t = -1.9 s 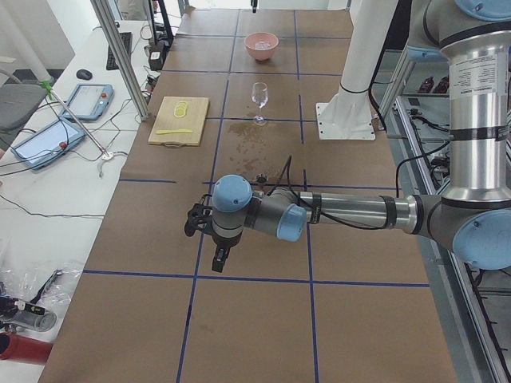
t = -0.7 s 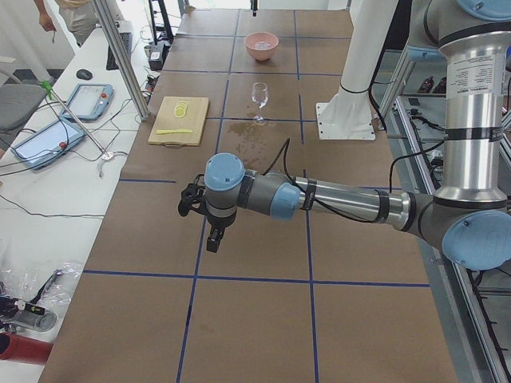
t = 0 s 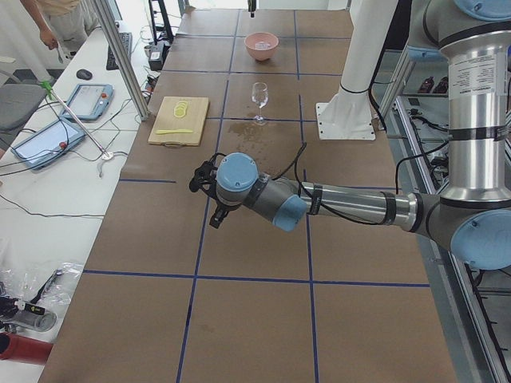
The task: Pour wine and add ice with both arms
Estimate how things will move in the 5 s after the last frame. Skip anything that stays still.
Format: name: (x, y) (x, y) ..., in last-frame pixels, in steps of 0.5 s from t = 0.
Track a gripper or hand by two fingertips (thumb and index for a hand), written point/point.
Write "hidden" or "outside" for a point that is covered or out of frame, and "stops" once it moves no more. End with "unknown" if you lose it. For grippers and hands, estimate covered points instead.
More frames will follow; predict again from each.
person's hand: (57, 45)/(53, 49) (57, 32)/(53, 35) outside outside outside outside outside outside outside outside outside
robot's left gripper: (218, 220)/(233, 197) (222, 199)/(238, 178) (228, 185)/(241, 166) (237, 182)/(246, 163) (253, 184)/(258, 165) (260, 186)/(264, 168) (263, 188)/(267, 171) (261, 195)/(265, 179) (261, 197)/(264, 182) (256, 198)/(259, 184) (255, 195)/(257, 185)

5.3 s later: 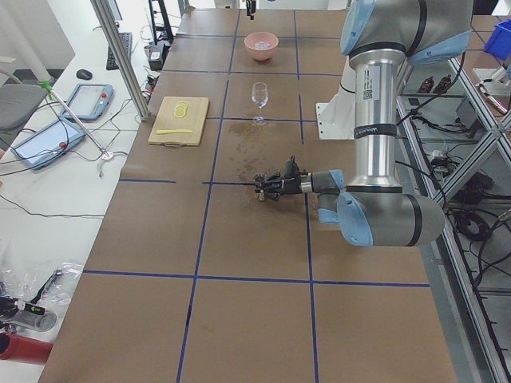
steel jigger: (260, 187) (258, 173) (255, 150) (255, 127) (256, 114) (257, 100) (258, 94) (258, 93) (257, 94) stops
robot's left gripper: (255, 191)/(256, 186) (252, 181)/(253, 178) (251, 154)/(252, 151) (249, 125)/(250, 122) (250, 107)/(252, 104) (252, 100)/(254, 98) (252, 96)/(254, 95) (251, 94)/(253, 94) stops

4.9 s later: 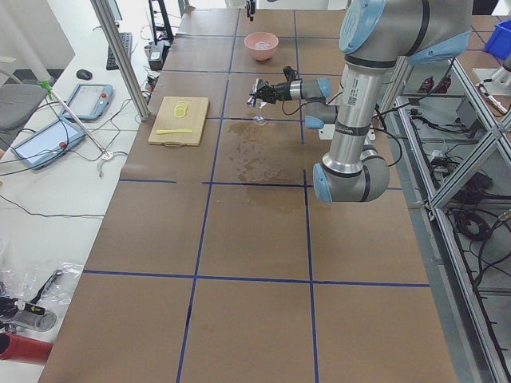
steel jigger: (254, 95) (252, 92) (250, 87) (249, 84) (247, 92) (248, 117) (249, 148) (250, 179) (253, 185) (256, 186) (258, 188)
robot's left gripper: (250, 94)/(251, 97) (247, 90)/(248, 94) (245, 85)/(246, 89) (244, 82)/(244, 87) (241, 85)/(243, 88) (241, 134)/(242, 134) (242, 173)/(243, 172) (243, 183)/(244, 183) (246, 180)/(248, 178) (248, 184)/(250, 180) (253, 192)/(256, 188)

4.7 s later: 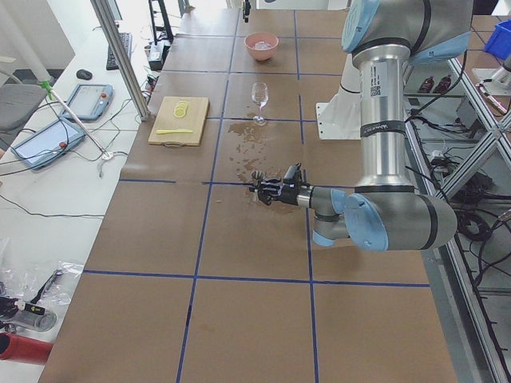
steel jigger: (257, 187) (259, 190) (262, 192) (264, 195) (265, 195) (266, 196) (268, 196) (270, 197) stops
robot's left gripper: (250, 189)/(252, 186) (256, 193)/(258, 189) (259, 196)/(261, 192) (260, 197)/(262, 194) (262, 197)/(264, 194) (263, 199)/(265, 195) (263, 199)/(266, 194) (263, 206)/(273, 189) (273, 207)/(284, 191) (290, 227)/(305, 212) (282, 245)/(297, 228)

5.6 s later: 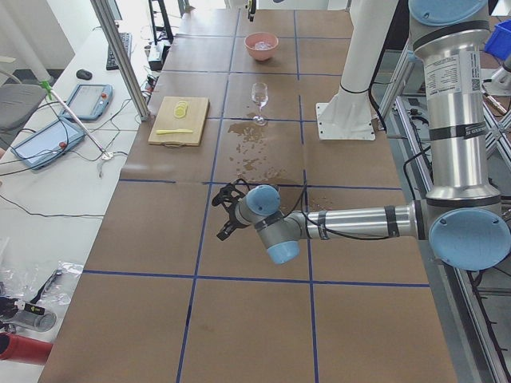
clear ice cube: (263, 45) (263, 45) (263, 45) (263, 45) (261, 43) (256, 34) (258, 46) (261, 63) (262, 70) (263, 71) (261, 83)
robot's left gripper: (222, 233)/(238, 216) (198, 221)/(213, 201) (202, 218)/(215, 196) (202, 216)/(213, 193) stops
robot's right gripper: (251, 22)/(249, 19) (257, 30)/(256, 26) (262, 43)/(262, 37) (263, 46)/(264, 41) (262, 44)/(262, 43) (256, 34)/(256, 33) (252, 43)/(253, 43) (260, 66)/(262, 66) (264, 73)/(266, 73) stops

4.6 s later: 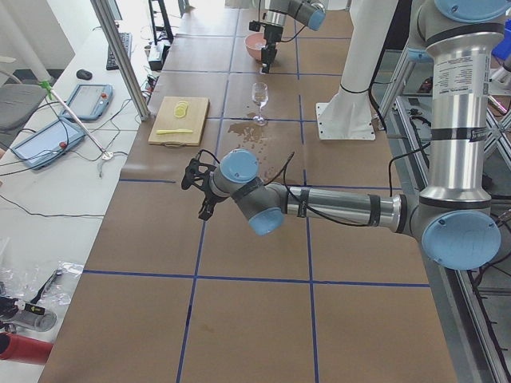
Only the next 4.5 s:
clear ice cube: (263, 71) (261, 85) (259, 98) stops
robot's left gripper: (202, 213)/(211, 189) (203, 216)/(213, 192) (205, 219)/(214, 195) (198, 229)/(213, 207) (184, 254)/(202, 234) (184, 263)/(201, 239) (225, 267)/(235, 239) (229, 273)/(239, 246) (236, 274)/(245, 246) (239, 284)/(247, 257)
robot's right gripper: (264, 74)/(266, 74) (263, 76)/(266, 75) (259, 72)/(263, 71) (252, 60)/(255, 58) (244, 36)/(246, 32) (243, 11)/(243, 3) (254, 7)/outside (257, 8)/(256, 1) stops

